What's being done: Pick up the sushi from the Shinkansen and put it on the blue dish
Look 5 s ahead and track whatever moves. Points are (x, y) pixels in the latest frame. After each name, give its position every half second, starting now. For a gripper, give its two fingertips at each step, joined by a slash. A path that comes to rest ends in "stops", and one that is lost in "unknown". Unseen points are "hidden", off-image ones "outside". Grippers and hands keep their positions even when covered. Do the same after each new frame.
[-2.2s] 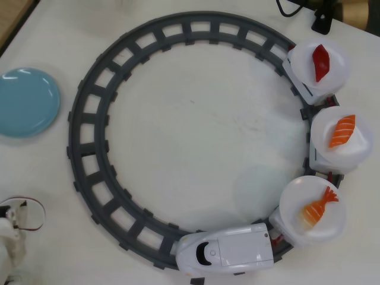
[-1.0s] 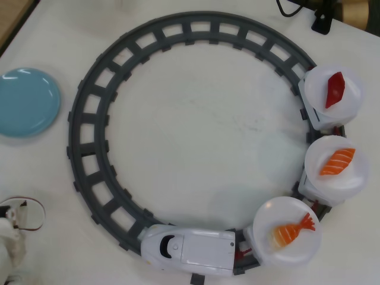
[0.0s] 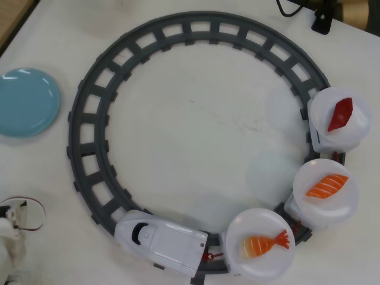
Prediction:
shrimp sushi: (263, 245) (247, 249) (232, 252) (214, 252) (199, 251) (183, 248) (169, 244) (155, 239) (141, 232) (129, 224) (124, 210)
orange salmon sushi: (327, 186) (320, 198) (311, 209) (299, 219) (288, 228) (275, 234) (262, 240) (248, 244) (233, 247) (218, 248) (204, 248)
red tuna sushi: (341, 115) (342, 127) (341, 140) (339, 154) (335, 167) (330, 179) (324, 190) (316, 201) (307, 212) (297, 221) (287, 228)
white toy Shinkansen engine: (161, 242) (148, 236) (136, 229) (124, 218) (115, 209) (107, 198) (100, 186) (94, 174) (89, 161) (86, 149) (84, 137)
train car with white plate: (259, 243) (245, 248) (229, 251) (212, 251) (197, 249) (182, 247) (168, 243) (154, 237) (142, 230) (129, 222) (119, 212)
train car with white plate: (325, 192) (316, 204) (307, 215) (296, 224) (284, 232) (271, 238) (258, 244) (244, 248) (229, 250) (214, 251) (200, 250)
train car with white plate: (340, 119) (341, 131) (341, 144) (339, 158) (335, 171) (330, 183) (324, 194) (316, 205) (307, 215) (297, 224) (287, 231)
white robot gripper: (25, 203)/(23, 209) (25, 203)/(23, 209) (15, 195)/(14, 202) (17, 179)/(18, 188) (44, 174)/(42, 194) (86, 178)/(74, 217) (117, 186)/(95, 233) (138, 195)/(110, 241) (142, 201)/(115, 242) (125, 202)/(110, 229) (117, 193)/(106, 210)

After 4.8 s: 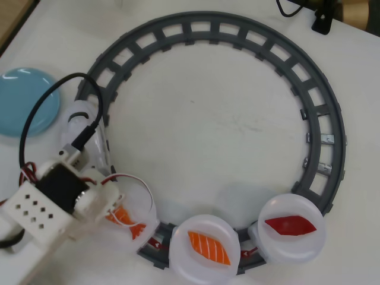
shrimp sushi: (122, 219) (126, 197) (83, 136) (35, 106) (28, 104) (24, 105) (19, 107) stops
orange salmon sushi: (209, 248) (197, 247) (181, 244) (166, 239) (153, 233) (140, 225) (127, 217) (116, 207) (105, 196) (97, 183) (91, 170)
red tuna sushi: (291, 226) (281, 231) (267, 237) (253, 242) (238, 245) (223, 246) (208, 247) (192, 245) (177, 242) (161, 236) (148, 229)
white toy Shinkansen engine: (85, 141) (84, 130) (83, 118) (85, 107) (89, 96) (93, 86) (98, 76) (104, 66) (112, 57) (122, 49) (132, 43)
train car with white plate: (122, 216) (115, 208) (104, 197) (96, 186) (90, 174) (86, 161) (81, 148) (80, 135) (79, 121) (81, 108) (85, 97)
train car with white plate: (205, 251) (193, 249) (178, 246) (163, 240) (150, 234) (137, 226) (125, 218) (114, 208) (104, 197) (96, 184) (90, 172)
train car with white plate: (291, 229) (281, 235) (268, 241) (254, 245) (239, 249) (223, 250) (208, 251) (192, 249) (177, 245) (162, 240) (149, 233)
white robot gripper: (116, 201)/(104, 218) (119, 182)/(109, 199) (71, 124)/(64, 143) (22, 95)/(19, 116) (17, 92)/(16, 113) outside outside outside outside (12, 188)/(14, 200) (20, 197)/(19, 206)

